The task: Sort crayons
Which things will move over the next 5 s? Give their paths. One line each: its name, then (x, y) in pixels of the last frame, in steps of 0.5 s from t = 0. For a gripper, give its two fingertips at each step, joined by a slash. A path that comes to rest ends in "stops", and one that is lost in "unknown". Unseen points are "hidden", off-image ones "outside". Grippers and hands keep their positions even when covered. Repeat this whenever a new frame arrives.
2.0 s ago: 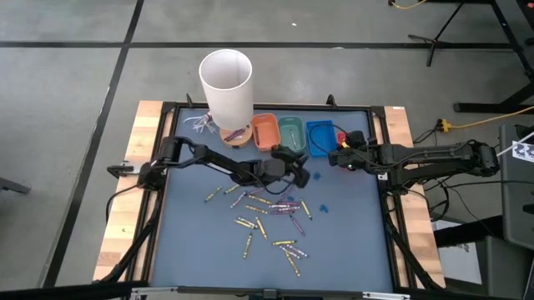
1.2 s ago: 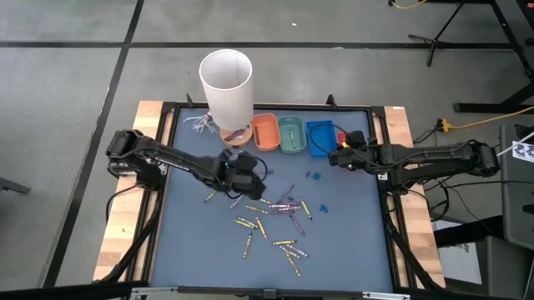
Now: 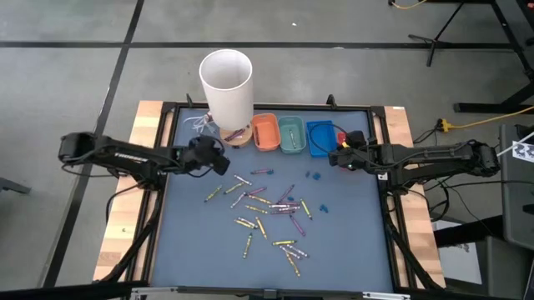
robot's left gripper: (223, 149)/(226, 151) (228, 142)/(230, 143) (233, 144)/(235, 146) (232, 141)/(234, 143) (232, 137)/(234, 139) (231, 137)/(234, 139) (231, 141)/(233, 143) (231, 142)/(233, 145) (234, 138)/(236, 141) (241, 133)/(243, 136) (240, 134)/(242, 137)

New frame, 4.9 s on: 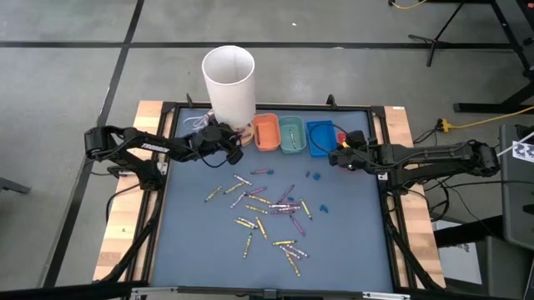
purple crayon: (239, 136) (240, 136) (240, 136) (240, 136) (240, 136) (241, 137) (241, 138) (242, 139) (243, 140) (245, 149) (250, 164)
robot's left gripper: (240, 134)/(242, 136) (235, 138)/(237, 140) (236, 139)/(238, 141) (235, 139)/(237, 142) (235, 139)/(237, 142) (234, 138)/(239, 143) (236, 138)/(240, 144) (236, 140)/(241, 145) (241, 139)/(245, 144) (244, 148)/(248, 154) (246, 160)/(249, 167)

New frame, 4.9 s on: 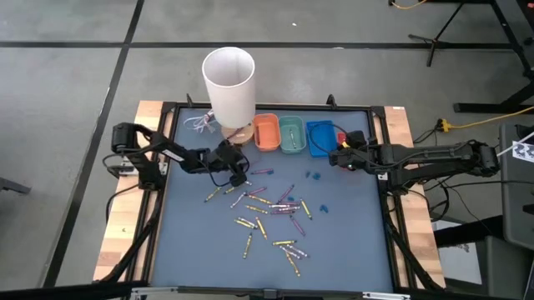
purple crayon: (249, 164) (255, 166) (254, 164) (254, 163) (256, 166) (262, 148) (265, 129) (272, 136) stops
robot's left gripper: (246, 159)/(249, 165) (246, 161)/(249, 167) (247, 163)/(249, 168) (248, 166)/(248, 167) (251, 169)/(251, 170) (264, 153)/(264, 153) (261, 133)/(262, 134) (264, 136)/(267, 140) (254, 147)/(256, 150) (229, 145)/(231, 147) (240, 139)/(242, 142)

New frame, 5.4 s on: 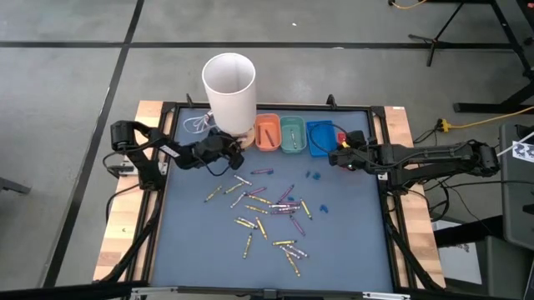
purple crayon: (239, 140) (239, 139) (239, 139) (242, 140) (243, 140) (244, 140) (245, 140) (246, 140) (252, 139) (260, 138) (266, 135)
robot's left gripper: (240, 139)/(243, 142) (237, 136)/(240, 138) (234, 133)/(237, 135) (240, 139)/(242, 142) (242, 143)/(244, 146) (243, 144)/(245, 147) (241, 144)/(244, 147) (242, 145)/(242, 145) (247, 144)/(247, 144) (253, 145)/(253, 145) (263, 138)/(263, 138)

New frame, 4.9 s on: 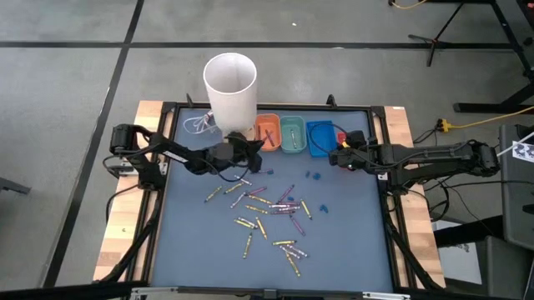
robot's left gripper: (264, 141)/(264, 142) (263, 134)/(264, 134) (262, 142)/(262, 142) (271, 136)/(272, 136) (270, 134)/(273, 134) (281, 146)/(285, 148) (292, 181)/(293, 185) (284, 193)/(285, 197) (283, 196)/(284, 200) (282, 195)/(283, 200) (287, 190)/(289, 194)

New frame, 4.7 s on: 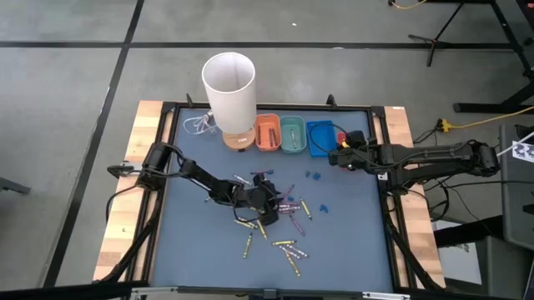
purple crayon: (285, 194) (285, 194) (285, 194) (285, 194) (288, 194) (289, 195) (289, 195) hidden hidden (272, 144) (272, 143)
robot's left gripper: (283, 195)/(284, 199) (286, 190)/(287, 194) (283, 193)/(285, 197) (284, 193)/(285, 197) (285, 196)/(287, 200) (285, 195)/(286, 199) (285, 196)/(286, 197) (287, 173)/(287, 173) (278, 139)/(278, 140) (274, 137)/(275, 137) (272, 137)/(275, 139)

